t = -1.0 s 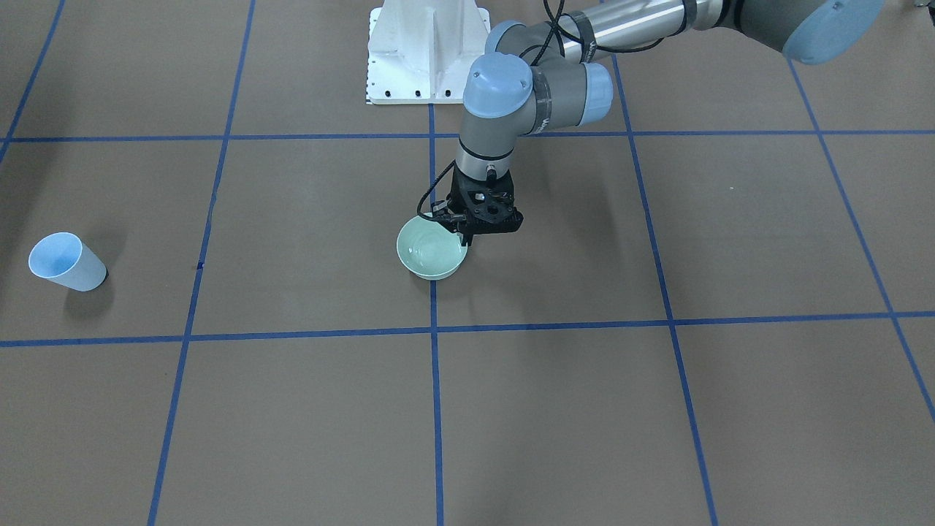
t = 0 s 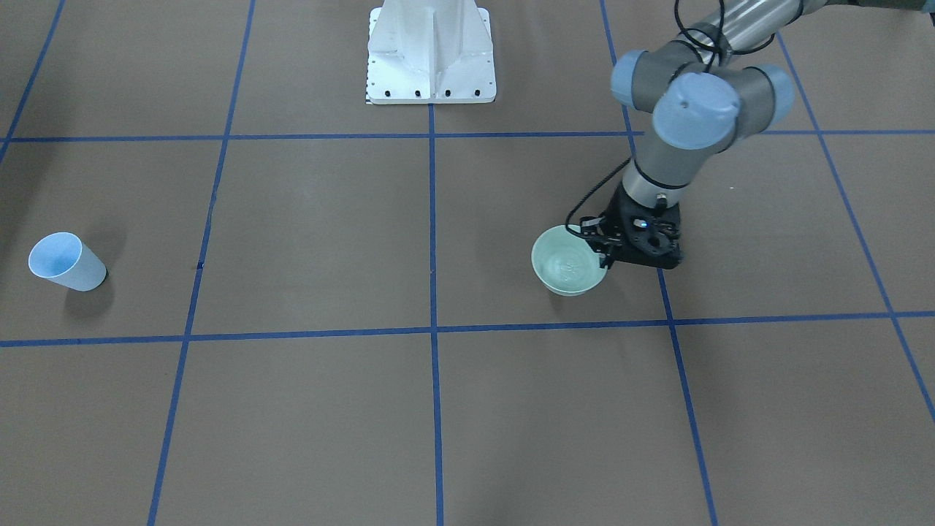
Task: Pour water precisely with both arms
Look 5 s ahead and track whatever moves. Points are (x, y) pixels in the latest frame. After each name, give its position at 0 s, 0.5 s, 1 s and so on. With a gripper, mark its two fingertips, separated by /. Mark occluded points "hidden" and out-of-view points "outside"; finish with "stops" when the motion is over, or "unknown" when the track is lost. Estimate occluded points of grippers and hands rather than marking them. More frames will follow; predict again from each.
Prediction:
pale green bowl: (568, 260) (648, 250) (729, 239) (754, 240) stops
robot's left gripper: (600, 264)/(599, 264) (724, 259)/(723, 259) (778, 247)/(777, 246) (801, 252)/(783, 245) (888, 256)/(834, 241) outside outside outside outside outside outside

